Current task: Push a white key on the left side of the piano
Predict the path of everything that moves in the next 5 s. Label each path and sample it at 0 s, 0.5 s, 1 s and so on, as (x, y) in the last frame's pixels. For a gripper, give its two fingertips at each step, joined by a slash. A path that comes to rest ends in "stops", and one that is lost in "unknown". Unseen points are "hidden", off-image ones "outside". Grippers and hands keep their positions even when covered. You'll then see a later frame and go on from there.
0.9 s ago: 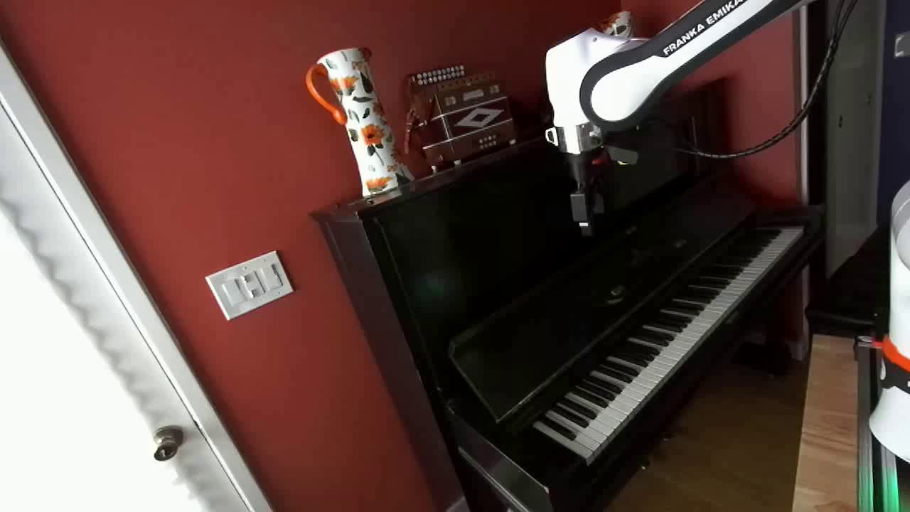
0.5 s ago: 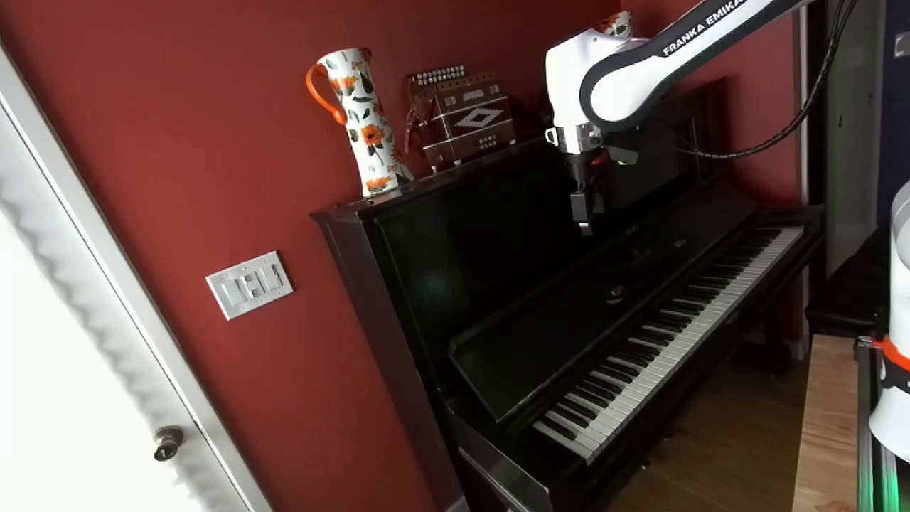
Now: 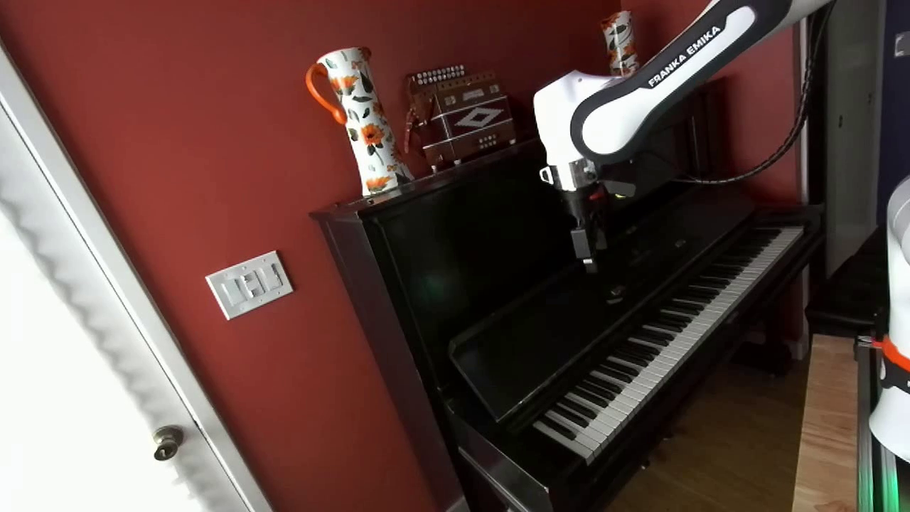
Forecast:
gripper: (602, 247)/(595, 270) (612, 317)/(605, 341) (622, 351)/(618, 377) (621, 358)/(615, 384) (618, 397)/(614, 412) (615, 406)/(615, 406) (619, 409)/(619, 409) (620, 414)/(620, 414) stops

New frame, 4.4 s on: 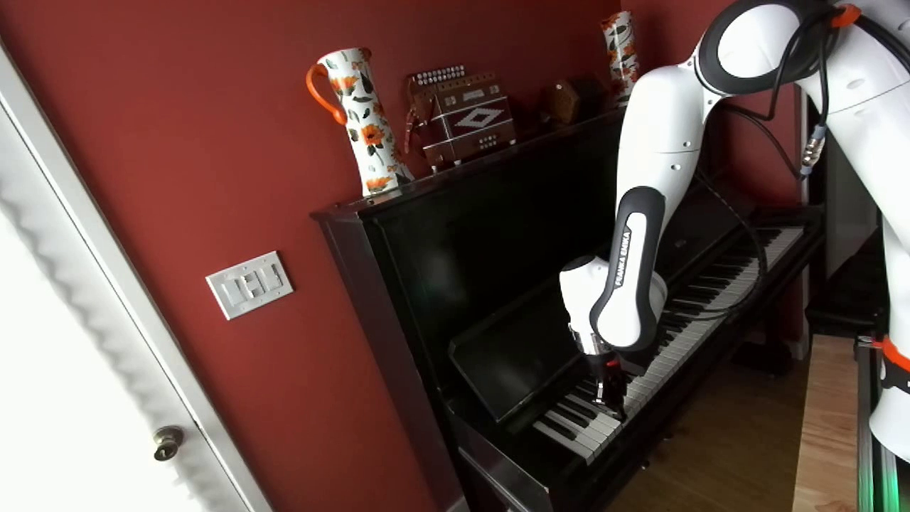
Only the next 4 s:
gripper: (621, 419)/(620, 419) (621, 419)/(620, 419) (618, 415)/(618, 416) (610, 404)/(609, 405) (608, 386)/(598, 402) (606, 364)/(590, 389) (603, 340)/(586, 366) (601, 318)/(584, 345) (612, 312)/(594, 340)

